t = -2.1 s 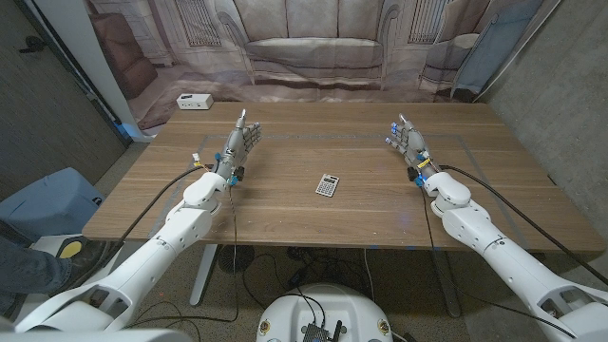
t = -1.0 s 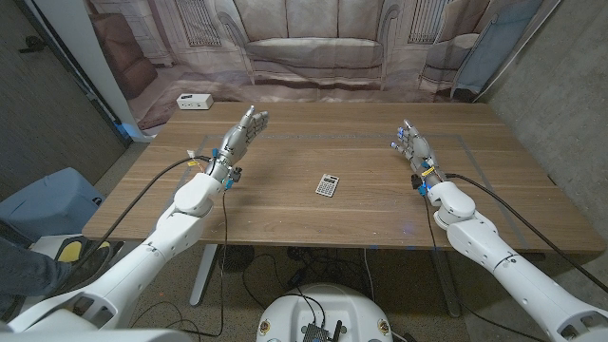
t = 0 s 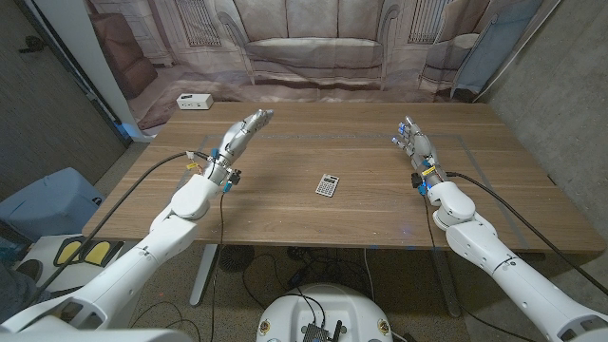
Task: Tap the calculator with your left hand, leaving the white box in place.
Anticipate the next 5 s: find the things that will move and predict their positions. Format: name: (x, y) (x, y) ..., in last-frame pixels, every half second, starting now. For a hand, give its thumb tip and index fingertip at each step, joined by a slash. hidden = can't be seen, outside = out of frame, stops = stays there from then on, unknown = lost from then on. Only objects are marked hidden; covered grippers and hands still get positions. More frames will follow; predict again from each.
left robot hand: (261, 110)/(272, 111) (276, 113)/(281, 113) (287, 122)/(292, 119) (296, 133)/(297, 125) (305, 143)/(301, 131) (313, 150)/(306, 137) (320, 155)/(311, 142) (326, 158)/(312, 151) (332, 160)/(315, 155) (337, 163)/(318, 158) (339, 168)/(318, 164)
right robot hand: (408, 117)/(400, 124) (408, 117)/(400, 125) (408, 117)/(401, 125) (408, 118)/(400, 127) (408, 119)/(400, 128) (408, 121)/(400, 129) (409, 122)/(401, 131) (411, 125)/(403, 133) (413, 126)/(405, 134) stops

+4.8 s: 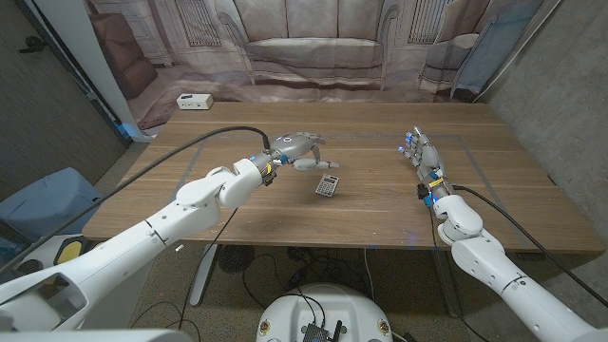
left robot hand: (338, 165)/(318, 161) (339, 170)/(318, 166) (341, 174)/(322, 172) (343, 180)/(323, 177) (342, 182)/(324, 179) (343, 184)/(324, 182) (343, 186)/(324, 183) stops

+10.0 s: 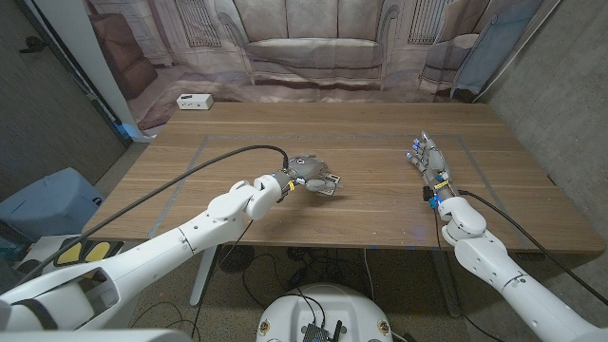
left robot hand: (342, 186)/(323, 184) (341, 184)/(322, 182) (340, 182)/(321, 180) (340, 180)/(320, 177) (340, 177)/(320, 174) (339, 173)/(320, 168) (338, 171)/(327, 161) (338, 169)/(333, 147) (334, 163)/(326, 143) (327, 154)/(316, 134) (319, 144)/(307, 129)

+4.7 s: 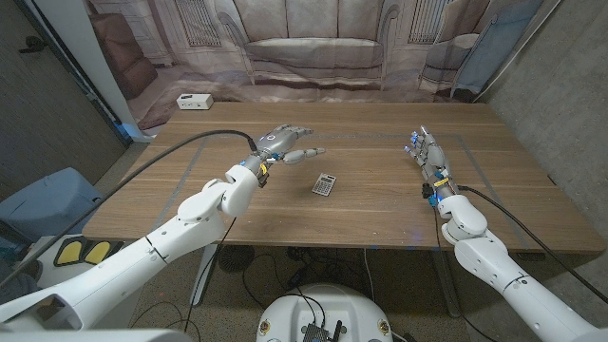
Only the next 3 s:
left robot hand: (324, 150)/(313, 131) (315, 141)/(304, 127) (307, 131)/(295, 123) (298, 125)/(290, 120) (290, 120)/(285, 118) (279, 116)/(281, 120) (272, 117)/(278, 124)
right robot hand: (422, 126)/(414, 133) (419, 126)/(411, 133) (417, 125)/(408, 132) (416, 125)/(407, 132) (414, 125)/(406, 132) (412, 124)/(403, 130) (408, 123)/(399, 128)

